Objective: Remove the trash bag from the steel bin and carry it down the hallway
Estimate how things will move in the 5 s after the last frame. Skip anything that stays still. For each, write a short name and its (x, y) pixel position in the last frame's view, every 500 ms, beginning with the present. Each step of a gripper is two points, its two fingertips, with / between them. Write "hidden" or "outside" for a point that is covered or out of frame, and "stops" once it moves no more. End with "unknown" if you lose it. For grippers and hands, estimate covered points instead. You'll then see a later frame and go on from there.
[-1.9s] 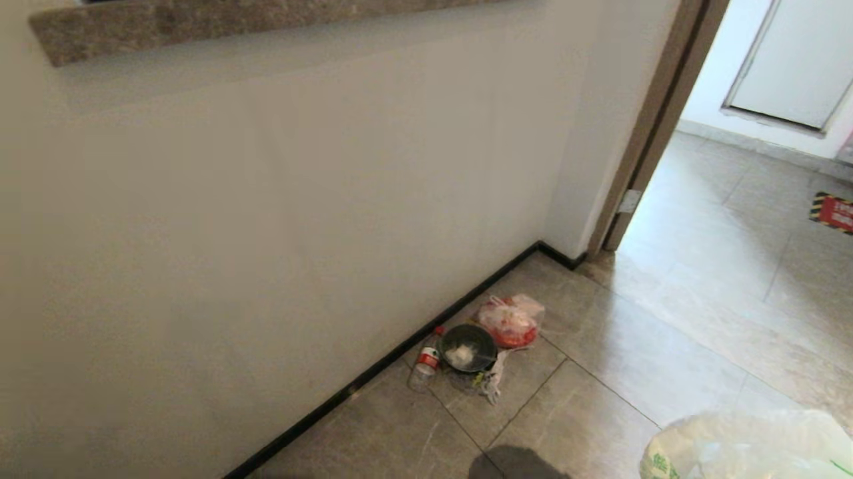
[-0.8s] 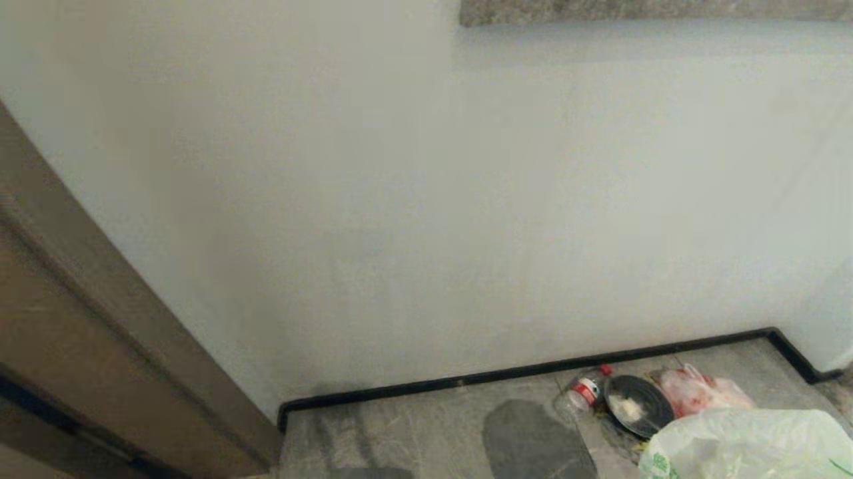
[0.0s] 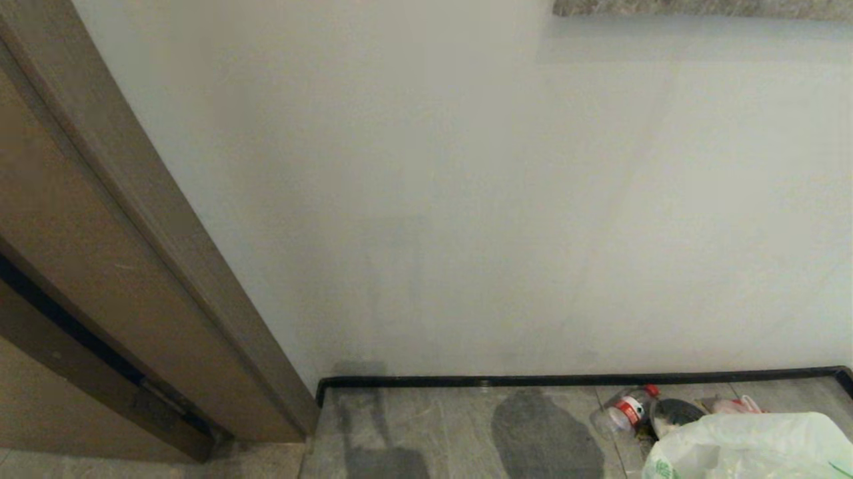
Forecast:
white plastic trash bag with green print: (750, 458) (750, 454) (749, 451) (757, 449) (756, 426) (729, 406) (670, 426) (620, 417) (560, 413) (518, 422) (520, 423)
robot's right gripper: outside outside outside outside outside (805, 367)/(807, 367) (712, 403)/(714, 402) (627, 385)/(628, 384) (573, 378)/(591, 368) (571, 370)/(615, 354) (664, 344)/(732, 341)

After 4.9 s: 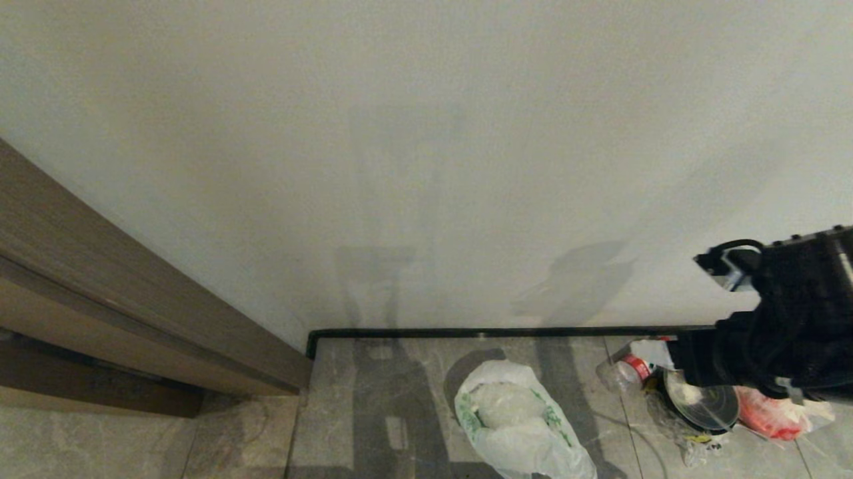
white plastic trash bag with green print: (520, 423) (520, 423) (520, 423) (520, 423) (519, 425) (519, 427) (518, 430) (514, 441) (509, 452) (506, 462) (505, 468)
robot's right gripper: (630, 344)/(692, 338) (767, 356)/(852, 360) outside outside outside stops

